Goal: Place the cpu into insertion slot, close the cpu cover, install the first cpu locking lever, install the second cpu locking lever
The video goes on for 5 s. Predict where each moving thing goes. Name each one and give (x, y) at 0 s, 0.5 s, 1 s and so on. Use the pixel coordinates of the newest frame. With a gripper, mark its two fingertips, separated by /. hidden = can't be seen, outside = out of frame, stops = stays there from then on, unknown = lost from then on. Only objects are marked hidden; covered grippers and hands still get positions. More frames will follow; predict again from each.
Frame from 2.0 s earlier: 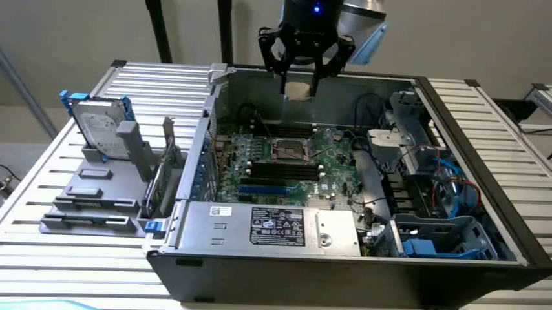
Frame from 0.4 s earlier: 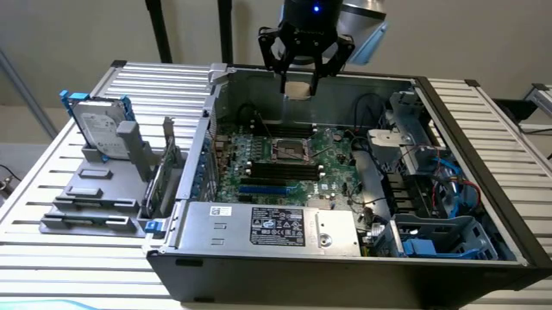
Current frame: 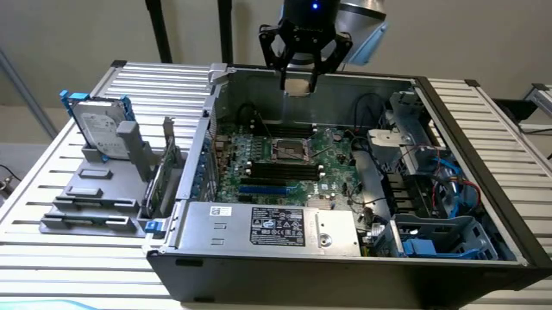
square silver CPU: (298, 87) (299, 85) (300, 86) (301, 88) (301, 90) (300, 92) (300, 94) (300, 96) stops
gripper: (309, 89)/(283, 87) (309, 87)/(284, 84) (312, 88)/(288, 85) (312, 91)/(288, 88) (312, 94)/(288, 89) (311, 96)/(288, 91) (311, 99)/(289, 93) (311, 102)/(289, 95) (311, 104)/(289, 96) stops

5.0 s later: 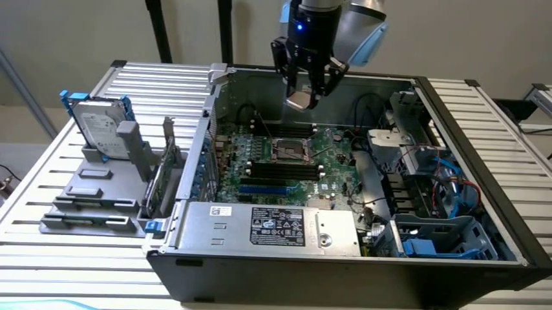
gripper: (310, 107)/(291, 97) (310, 108)/(292, 97) (310, 108)/(293, 97) (310, 109)/(294, 97) (309, 110)/(295, 98) (308, 111)/(296, 98) (308, 112)/(298, 98) (307, 112)/(299, 99) (306, 113)/(300, 99) (305, 114)/(301, 100) (304, 117)/(301, 103)

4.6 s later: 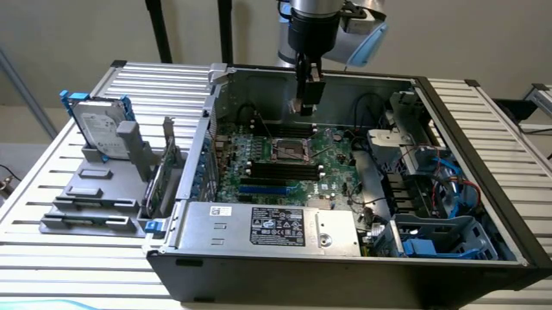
square silver CPU: (303, 107) (300, 110) (298, 113) (297, 117) (297, 120) (297, 124) (297, 127) (296, 131) (296, 134) (296, 137) (295, 139)
gripper: (305, 114)/(301, 101) (303, 118)/(300, 104) (297, 121)/(295, 108) (296, 125)/(294, 111) (296, 129)/(295, 115) (297, 133)/(295, 119) (297, 136)/(295, 122) (296, 140)/(294, 126) (296, 144)/(294, 130) (295, 148)/(294, 134) (295, 150)/(293, 136)

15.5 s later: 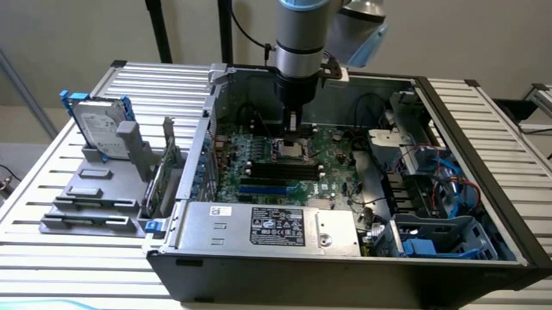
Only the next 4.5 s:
gripper: (288, 148)/(288, 139) (283, 142)/(283, 139) (273, 140)/(273, 140) (268, 140)/(268, 140) (268, 140)/(268, 140) (268, 140)/(268, 140) (268, 140)/(268, 140) (276, 138)/(276, 138) (286, 134)/(286, 134) (298, 130)/(298, 130)

